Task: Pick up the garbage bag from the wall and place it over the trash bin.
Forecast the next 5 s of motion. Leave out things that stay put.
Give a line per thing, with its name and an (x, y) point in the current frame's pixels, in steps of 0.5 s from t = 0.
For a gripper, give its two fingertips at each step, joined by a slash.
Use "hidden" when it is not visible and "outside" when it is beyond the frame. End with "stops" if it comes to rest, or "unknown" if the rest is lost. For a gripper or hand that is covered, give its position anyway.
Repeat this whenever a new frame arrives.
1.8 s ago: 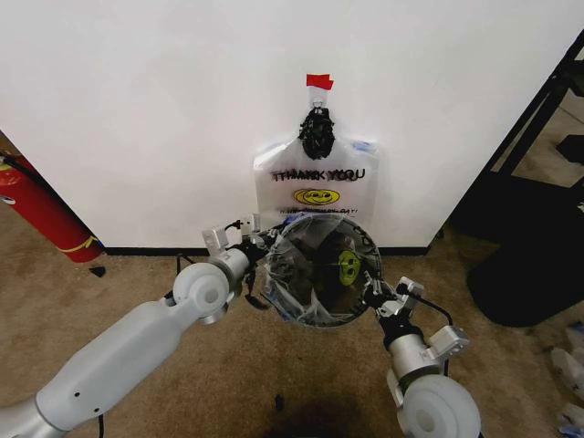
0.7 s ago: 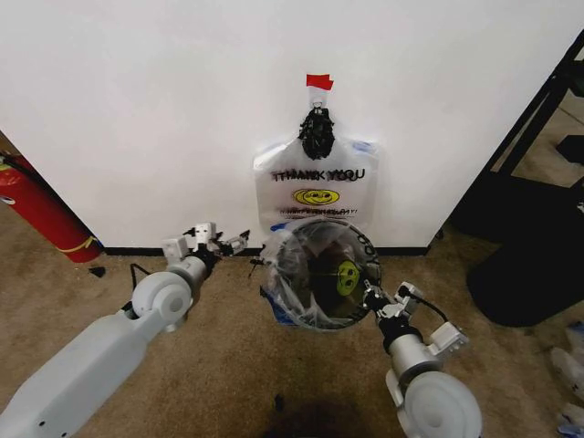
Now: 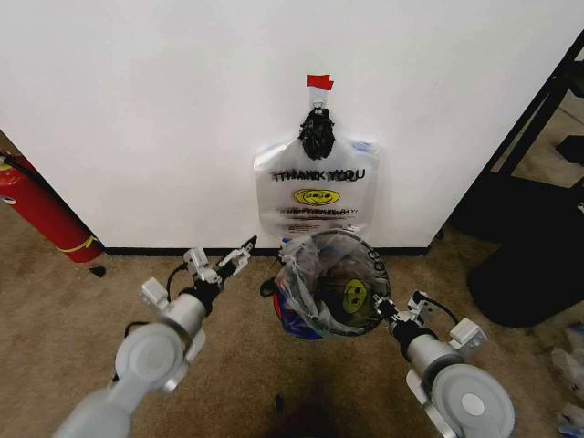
small blue and red trash bin: (332, 285) (334, 287) (333, 287) (335, 288) (338, 289) (335, 297) (323, 309) (309, 314) (306, 312) stops
translucent smiley-face garbage bag: (332, 284) (334, 286) (333, 286) (335, 287) (337, 288) (335, 296) (323, 308) (309, 313) (306, 310) stops
robot's left gripper: (234, 252)/(254, 238) (262, 267)/(280, 256) (272, 262)/(280, 258) (275, 262)/(275, 262) (258, 262)/(258, 262) (178, 248)/(194, 244) (131, 258)/(171, 251) (130, 271)/(172, 261) (135, 272)/(175, 261) stops
robot's right gripper: (372, 292)/(371, 292) (373, 293)/(373, 293) (372, 292)/(372, 292) (373, 291)/(373, 291) (377, 291)/(377, 291) (382, 301)/(382, 300) (363, 306)/(363, 306) (347, 308)/(346, 308) (349, 306)/(343, 303) (357, 311)/(337, 299) (360, 314)/(335, 301)

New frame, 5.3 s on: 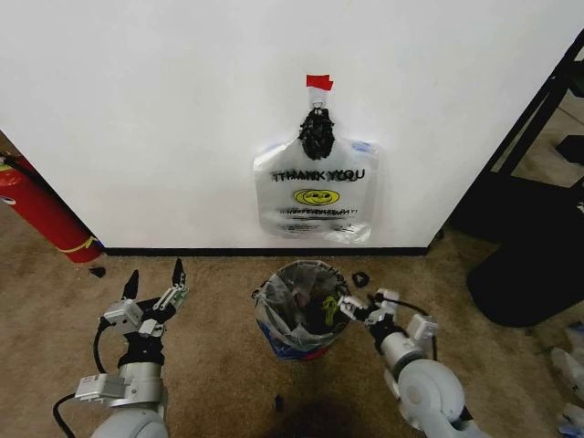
robot's left gripper: (137, 272)/(176, 261) (135, 263)/(179, 254) (135, 260)/(181, 254) (141, 261)/(187, 255) (142, 264)/(187, 257) (149, 260)/(193, 254) (152, 259)/(196, 254) (153, 263)/(198, 257) (155, 262)/(200, 257) stops
robot's right gripper: (361, 310)/(335, 299) (437, 267)/(392, 264) (477, 275)/(422, 270) (477, 281)/(422, 275) (476, 280)/(420, 275) (479, 277)/(422, 272) (473, 277)/(417, 272) stops

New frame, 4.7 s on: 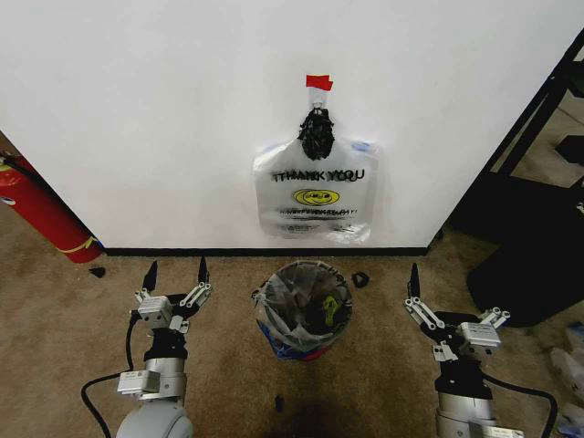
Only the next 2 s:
robot's right gripper: (475, 273)/(417, 269) (474, 273)/(416, 269) (471, 273)/(414, 269) (463, 275)/(407, 272) (451, 276)/(398, 275)

